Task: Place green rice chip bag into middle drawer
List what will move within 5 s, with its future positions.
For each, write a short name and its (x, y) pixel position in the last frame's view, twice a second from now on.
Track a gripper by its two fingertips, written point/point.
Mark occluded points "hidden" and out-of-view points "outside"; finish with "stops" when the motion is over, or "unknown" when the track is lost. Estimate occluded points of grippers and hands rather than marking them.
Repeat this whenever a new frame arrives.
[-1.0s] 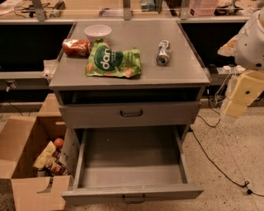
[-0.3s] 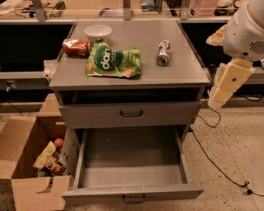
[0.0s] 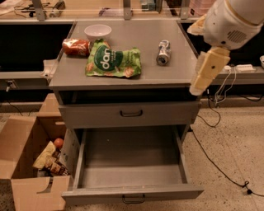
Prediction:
green rice chip bag: (112, 61) (112, 61) (112, 61) (112, 61) (112, 61) (112, 61) (112, 60) (112, 60) (109, 54) (115, 53) (124, 63)
robot gripper: (194, 93)/(188, 31) (180, 84)/(173, 24) (165, 83)/(159, 27) (149, 82)/(144, 32) (135, 78)/(134, 32) (128, 76)/(128, 33) (122, 72)/(123, 39) (117, 66)/(119, 48) (114, 57)/(115, 47) (123, 56)/(125, 46) (131, 66)/(133, 56)

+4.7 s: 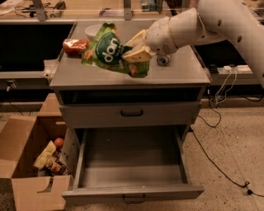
green rice chip bag: (115, 53) (128, 69) (154, 95) (170, 115) (175, 131) (172, 149) (166, 164) (160, 167) (156, 162) (153, 159) (153, 159)
robot gripper: (123, 57)/(125, 47) (136, 71)/(138, 60) (159, 97)/(162, 86) (175, 117)/(177, 107) (179, 131)/(181, 123) (176, 148)/(178, 140) (169, 163)/(172, 156) (163, 167)/(166, 161) (158, 162)/(161, 157) (155, 159)/(158, 154) (155, 159)/(158, 154)

